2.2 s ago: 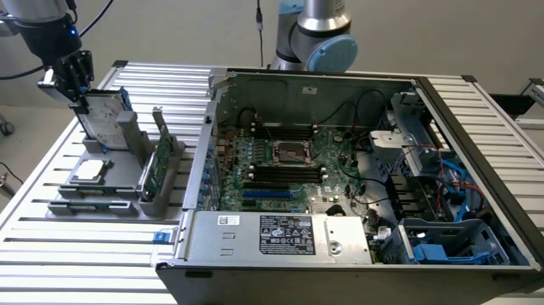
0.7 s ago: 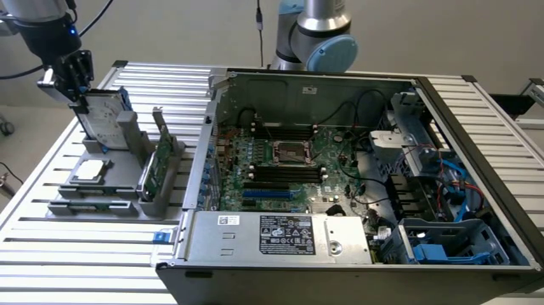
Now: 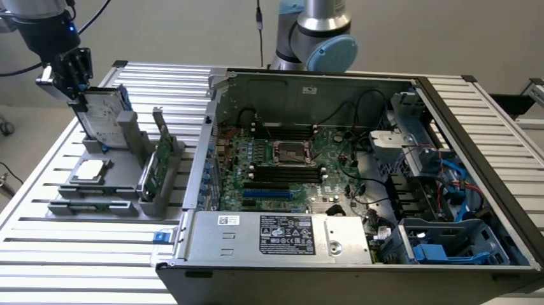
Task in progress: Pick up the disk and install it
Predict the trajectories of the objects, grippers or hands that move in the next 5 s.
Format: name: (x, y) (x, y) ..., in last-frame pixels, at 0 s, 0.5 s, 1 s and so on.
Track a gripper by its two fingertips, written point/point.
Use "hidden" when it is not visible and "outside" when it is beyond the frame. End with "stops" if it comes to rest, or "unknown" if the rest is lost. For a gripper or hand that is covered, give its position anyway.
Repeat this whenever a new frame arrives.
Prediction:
hard disk in blue caddy: (106, 119) (105, 117) (103, 114) (101, 110) (99, 105) (97, 99) (93, 92) (90, 84) (88, 75) (92, 69) (99, 63)
gripper: (90, 106)/(85, 113) (88, 103)/(83, 110) (86, 100)/(81, 106) (84, 95)/(79, 102) (82, 91)/(76, 97) (79, 85)/(73, 91) (75, 77)/(69, 83) (70, 68)/(64, 75) (68, 60)/(61, 66) (71, 53)/(64, 59) (79, 48)/(72, 53)

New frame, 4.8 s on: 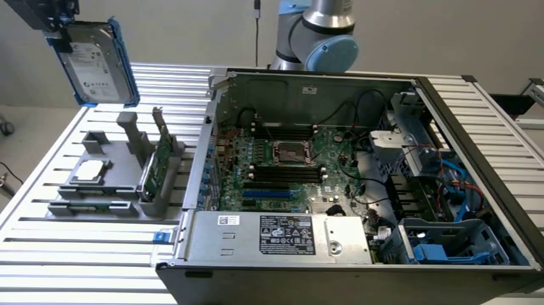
hard disk in blue caddy: (95, 65) (105, 59) (115, 53) (126, 49) (139, 46) (151, 42) (163, 37) (176, 34) (190, 35) (203, 35) (217, 38)
gripper: (75, 50)/(69, 56) (85, 44)/(78, 50) (95, 37)/(89, 43) (107, 33)/(101, 39) (119, 29)/(114, 35) (131, 24)/(126, 29) (143, 18)/(139, 24) (156, 15)/(152, 20) (169, 15)/(165, 20) (183, 17)/(180, 22) (197, 20)/(195, 25)

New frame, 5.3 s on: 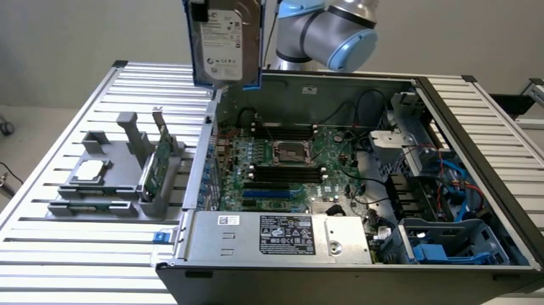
hard disk in blue caddy: (225, 39) (241, 42) (257, 45) (272, 47) (289, 51) (303, 54) (315, 58) (326, 61) (333, 61) (338, 58) (345, 58)
gripper: (206, 21)/(204, 27) (221, 24)/(220, 30) (236, 27)/(235, 33) (251, 30)/(251, 36) (267, 33)/(268, 40) (281, 37)/(282, 44) (292, 41)/(294, 48) (301, 44)/(303, 52) (308, 44)/(310, 52) (314, 41)/(316, 49) (320, 38)/(323, 47)

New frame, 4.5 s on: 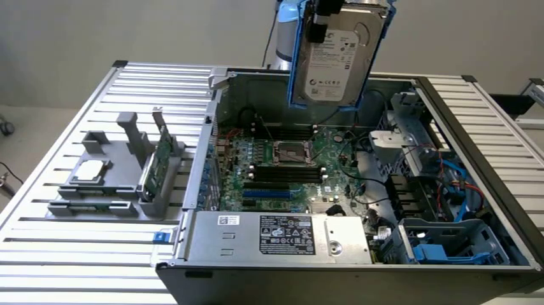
hard disk in blue caddy: (338, 58) (345, 58) (352, 60) (360, 66) (373, 72) (385, 78) (398, 85) (411, 93) (423, 100) (436, 109) (449, 121)
gripper: (314, 41)/(316, 49) (320, 38)/(323, 47) (325, 43)/(329, 52) (334, 49)/(338, 58) (346, 55)/(350, 65) (358, 61)/(363, 72) (369, 68)/(375, 80) (381, 75)/(388, 88) (393, 84)/(401, 97) (406, 93)/(415, 107) (420, 103)/(430, 118)

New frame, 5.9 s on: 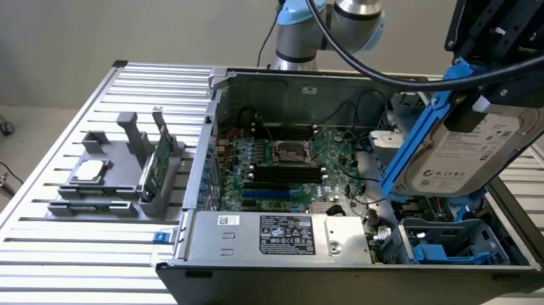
hard disk in blue caddy: (472, 141) (485, 153) (502, 161) (510, 166) (513, 169) (509, 172) (506, 176) (503, 179) (500, 182) (497, 184) (494, 187)
gripper: (442, 124)/(454, 142) (453, 137)/(466, 156) (474, 145)/(488, 164) (489, 151)/(503, 170) (486, 152)/(500, 172) (482, 156)/(496, 175) (481, 159)/(494, 178) (477, 164)/(490, 183) (475, 166)/(487, 185) (472, 169)/(484, 188) (471, 170)/(483, 189)

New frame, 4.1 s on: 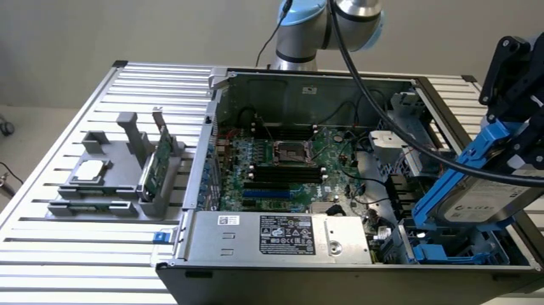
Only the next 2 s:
hard disk in blue caddy: (499, 182) (496, 185) (494, 188) (491, 191) (488, 193)
gripper: (475, 166)/(487, 185) (472, 170)/(484, 189) (471, 171)/(482, 190) (467, 173)/(479, 192) (465, 176)/(476, 194)

